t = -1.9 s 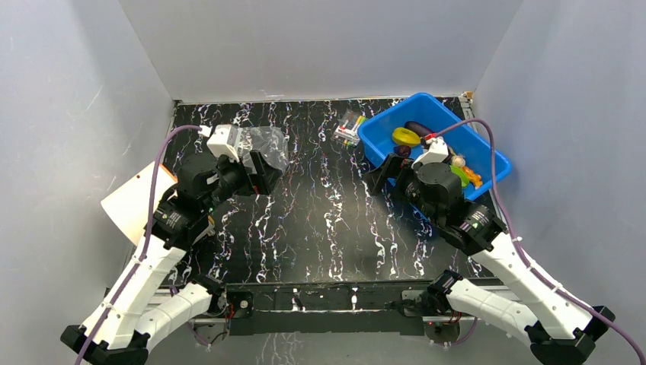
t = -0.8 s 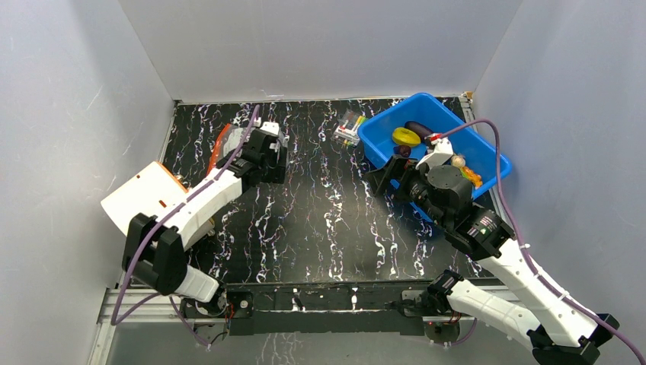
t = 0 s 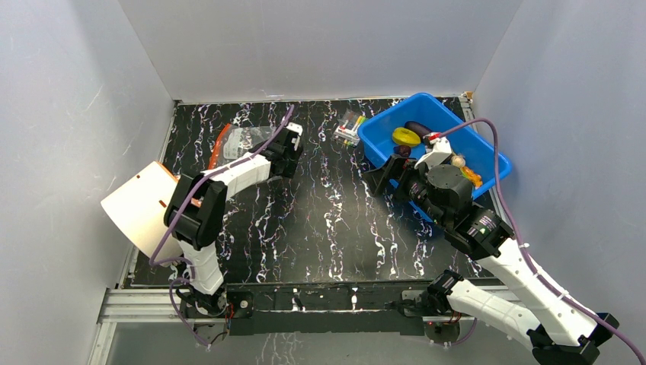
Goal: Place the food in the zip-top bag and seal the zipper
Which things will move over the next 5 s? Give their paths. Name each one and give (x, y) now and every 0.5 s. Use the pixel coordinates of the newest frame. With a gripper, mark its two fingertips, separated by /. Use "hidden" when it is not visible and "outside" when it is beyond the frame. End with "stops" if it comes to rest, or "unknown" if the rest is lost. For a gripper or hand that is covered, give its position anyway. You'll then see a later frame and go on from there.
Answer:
clear zip-top bag with orange zipper: (249, 151) (250, 152) (259, 165) (303, 184) (325, 202) (334, 215) (336, 219) (336, 219) (336, 219) (334, 214) (332, 210)
robot's left gripper: (275, 166)/(286, 170) (282, 170)/(282, 170) (285, 157)/(285, 157) (301, 168)/(301, 168) (297, 178)/(297, 178) (272, 182)/(291, 184) (317, 201)/(331, 208) (348, 228)/(362, 239) (360, 230)/(373, 244) (361, 234)/(361, 234) (359, 221)/(359, 221)
robot's right gripper: (364, 175)/(391, 175) (367, 176)/(394, 177) (370, 180)/(396, 182) (356, 186)/(375, 184) (349, 188)/(364, 188) (358, 195)/(374, 197) (378, 188)/(393, 194) (420, 160)/(432, 170) (426, 159)/(436, 169) (425, 161)/(436, 171) (401, 175)/(414, 183)

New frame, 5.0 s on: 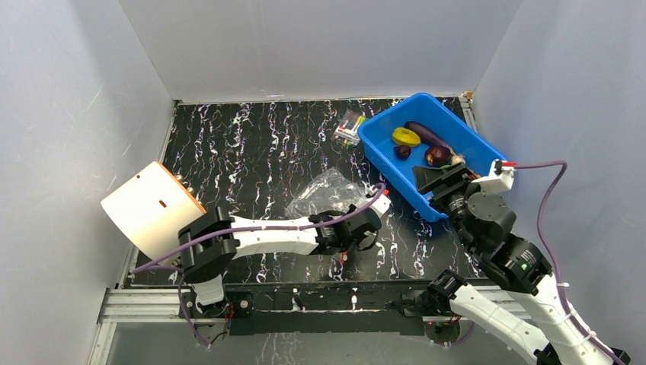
clear zip-top bag with orange zipper: (332, 210) (334, 201) (333, 202) (334, 205) (338, 206) (341, 198) (345, 191) (344, 187) (333, 193) (322, 199) (317, 202)
robot's left gripper: (358, 227)/(358, 227) (351, 209)/(351, 209) (348, 206)/(348, 206) (348, 210)/(348, 210) (341, 204)/(341, 204) (333, 198)/(336, 199) (335, 184)/(356, 193) (329, 180)/(342, 185) (327, 178)/(327, 178) (307, 174)/(307, 174) (317, 191)/(317, 191)
robot's right gripper: (412, 169)/(425, 179) (381, 188)/(391, 192) (359, 194)/(366, 198) (357, 197)/(357, 197) (367, 200)/(367, 200) (369, 201)/(369, 201) (356, 178)/(356, 178) (353, 177)/(353, 177) (360, 184)/(360, 184) (358, 206)/(358, 206) (348, 198)/(355, 201)

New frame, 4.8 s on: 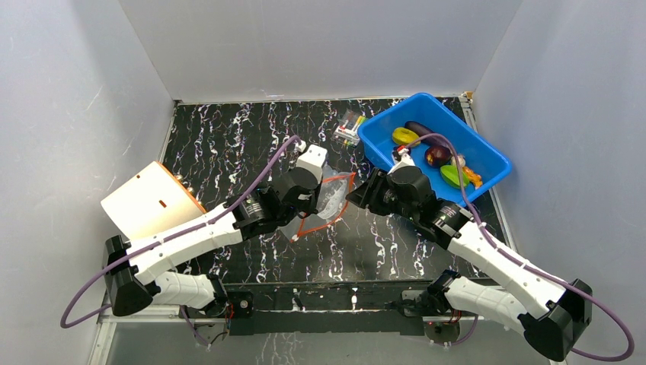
clear zip-top bag with orange zipper: (317, 202) (316, 202) (316, 202) (312, 205) (303, 205) (296, 206) (293, 208) (293, 207) (292, 206) stops
robot's left gripper: (317, 191)/(317, 191) (322, 195)/(322, 195) (311, 183)/(311, 183) (305, 190)/(305, 190) (302, 186)/(302, 186) (300, 197)/(300, 197) (298, 202)/(298, 202) (297, 201)/(297, 201) (294, 199)/(294, 199) stops
robot's right gripper: (347, 198)/(355, 201) (337, 191)/(338, 192) (345, 205)/(345, 205) (340, 206)/(344, 207) (349, 169)/(361, 168) (380, 148)/(402, 148) (413, 143)/(440, 148) (423, 151)/(449, 157) (423, 152)/(446, 158) stops

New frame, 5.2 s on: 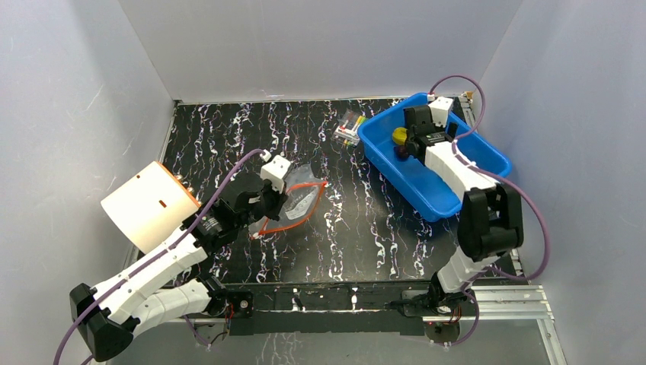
large dark red round fruit: hidden hidden (360, 169) (331, 202) (312, 211) (310, 209) (311, 208) (304, 201) (310, 198) hidden hidden
robot's left gripper: (287, 195)/(287, 195) (286, 196)/(286, 196) (285, 195)/(285, 195) (287, 195)/(287, 195) (291, 195)/(291, 195) (293, 197)/(293, 197) (292, 197)/(292, 197) (293, 197)/(293, 197) (298, 194)/(298, 194) (306, 192)/(306, 192) (307, 194)/(307, 194)
robot's right gripper: (424, 143)/(444, 148) (399, 143)/(421, 147) (356, 173)/(375, 171) (330, 211)/(342, 206) (311, 219)/(321, 214) (308, 216)/(321, 213) (307, 213)/(321, 212) (299, 207)/(313, 209) (307, 202)/(321, 206) stops

